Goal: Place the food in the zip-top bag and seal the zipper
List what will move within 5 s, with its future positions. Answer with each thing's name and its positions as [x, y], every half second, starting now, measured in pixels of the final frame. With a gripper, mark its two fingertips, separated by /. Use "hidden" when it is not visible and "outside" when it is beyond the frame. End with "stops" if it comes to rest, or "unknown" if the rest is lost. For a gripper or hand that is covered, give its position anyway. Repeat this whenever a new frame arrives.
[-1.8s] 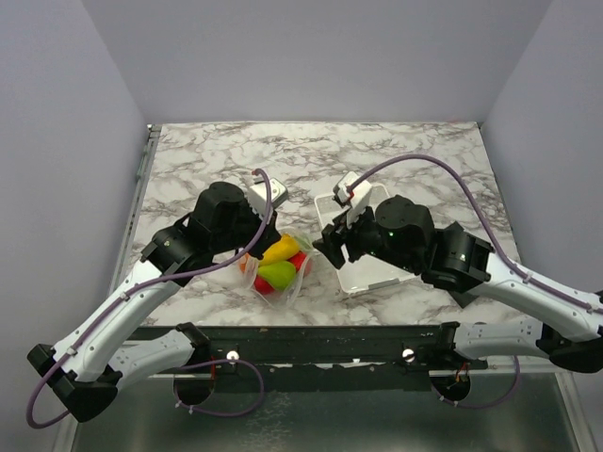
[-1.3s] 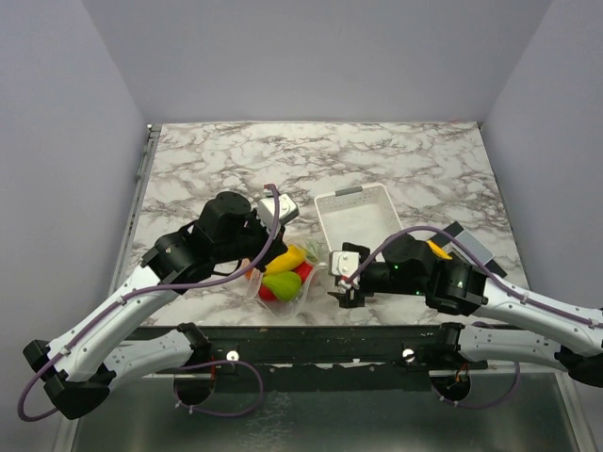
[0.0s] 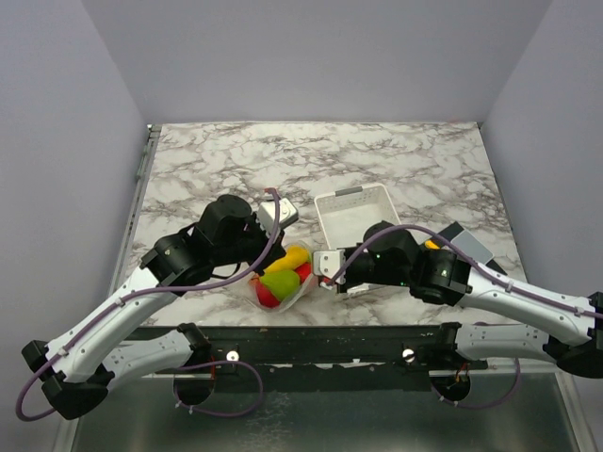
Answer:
clear zip-top bag with toy food: [283, 276] [288, 292] [297, 301] [313, 321] [306, 314] [295, 305] [296, 304] [292, 288] [295, 286] [291, 287] [289, 290]
robot's left gripper: [287, 253]/[287, 253] [273, 251]/[273, 251] [265, 242]/[271, 251] [282, 241]/[291, 267] [306, 247]/[310, 275] [312, 264]/[312, 291] [309, 264]/[311, 290] [295, 254]/[302, 280] [292, 251]/[300, 276] [293, 261]/[293, 261] [292, 269]/[292, 269]
robot's right gripper: [320, 263]/[320, 261] [317, 268]/[317, 266] [329, 279]/[328, 277] [329, 286]/[329, 284] [317, 282]/[316, 280] [311, 278]/[311, 276] [306, 267]/[306, 265] [304, 258]/[305, 256] [298, 250]/[299, 248] [300, 250]/[301, 249] [309, 268]/[315, 244]

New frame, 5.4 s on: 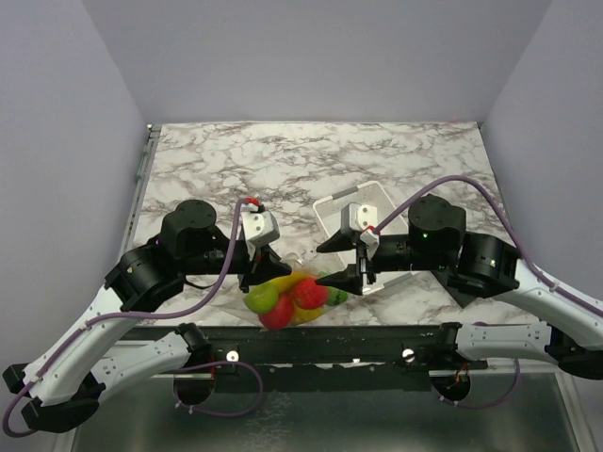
clear zip-top bag with toy food: [290, 296] [291, 297] [291, 296] [294, 297] [306, 302] [299, 307] [300, 305] [300, 304] [315, 302] [316, 290] [319, 282]
robot's left gripper: [293, 270]/[293, 270] [293, 271]/[293, 271] [295, 270]/[295, 270] [294, 269]/[294, 273] [292, 250]/[296, 273] [298, 254]/[299, 274] [303, 262]/[304, 276] [304, 270]/[304, 270] [304, 268]/[304, 268] [300, 269]/[300, 270] [293, 268]/[293, 269]
robot's right gripper: [315, 280]/[316, 250] [303, 271]/[303, 247] [300, 264]/[300, 256] [299, 263]/[299, 263] [299, 273]/[299, 273] [296, 276]/[296, 276] [296, 276]/[296, 276] [296, 276]/[296, 276] [309, 268]/[309, 268] [314, 251]/[314, 251] [321, 231]/[321, 231]

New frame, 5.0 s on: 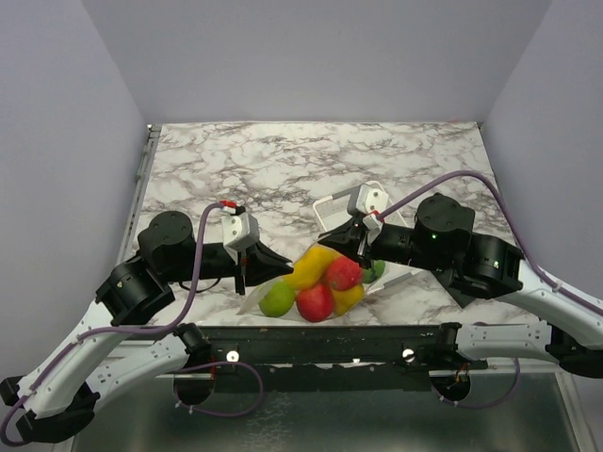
clear zip-top bag with toy food: [318, 283] [322, 266] [331, 248] [336, 237] [340, 232] [347, 222] [338, 239] [323, 258] [305, 271] [306, 270] [306, 265]
robot's left gripper: [294, 268]/[294, 268] [288, 270]/[288, 270] [281, 266]/[281, 266] [276, 266]/[276, 266] [274, 265]/[274, 265] [262, 240]/[277, 259] [261, 211]/[287, 244] [275, 204]/[297, 243] [295, 221]/[309, 259] [302, 238]/[310, 260] [307, 247]/[307, 247]
robot's right gripper: [319, 234]/[319, 234] [329, 213]/[329, 213] [345, 194]/[345, 194] [362, 178]/[362, 178] [369, 178]/[369, 178] [374, 174]/[374, 174] [356, 195]/[356, 195] [325, 219]/[325, 219] [308, 231]/[308, 231] stops

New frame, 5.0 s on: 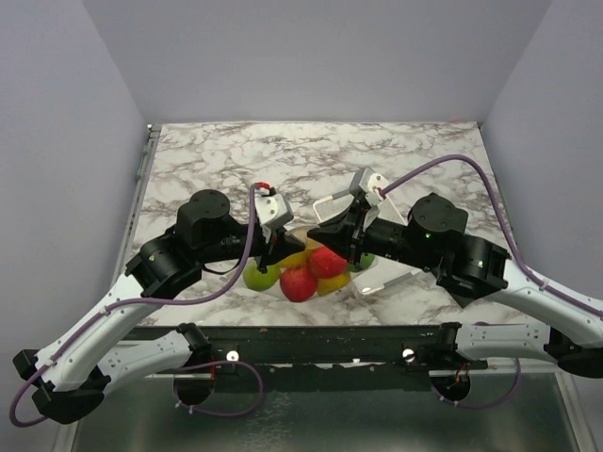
clear zip-top bag with toy food: [306, 265] [285, 246] [262, 226] [258, 200] [269, 221] [271, 233] [267, 231] [262, 229] [260, 231] stops
robot's left gripper: [306, 245]/[306, 245] [289, 223]/[289, 223] [266, 194]/[266, 194] [264, 178]/[264, 178] [280, 200]/[280, 200] [286, 225]/[286, 225] [289, 242]/[289, 242] [277, 235]/[280, 235] [267, 219]/[299, 227] [270, 202]/[304, 212] [256, 198]/[292, 207]
robot's right gripper: [308, 231]/[308, 229] [333, 215]/[343, 203] [337, 217]/[348, 206] [343, 220]/[355, 209] [354, 225]/[374, 209] [353, 233]/[378, 215] [351, 241]/[376, 225] [352, 245]/[377, 231] [348, 248]/[380, 233] [339, 245]/[374, 232] [367, 214]/[401, 212]

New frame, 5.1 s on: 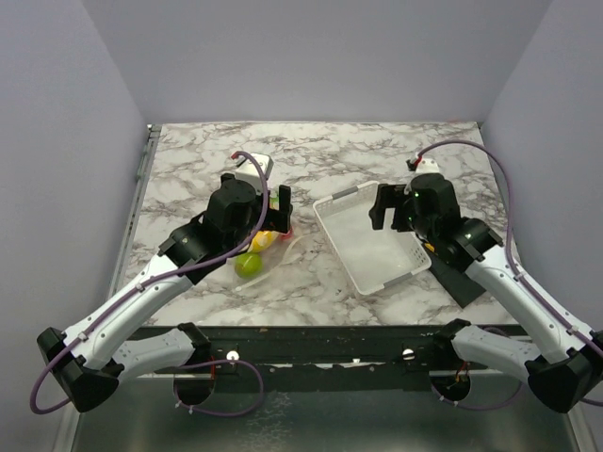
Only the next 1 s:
robot's left gripper: [254, 197]/[290, 206] [239, 211]/[275, 217] [235, 210]/[271, 215]
robot's right gripper: [372, 211]/[406, 210] [387, 206]/[418, 205] [386, 210]/[416, 206]

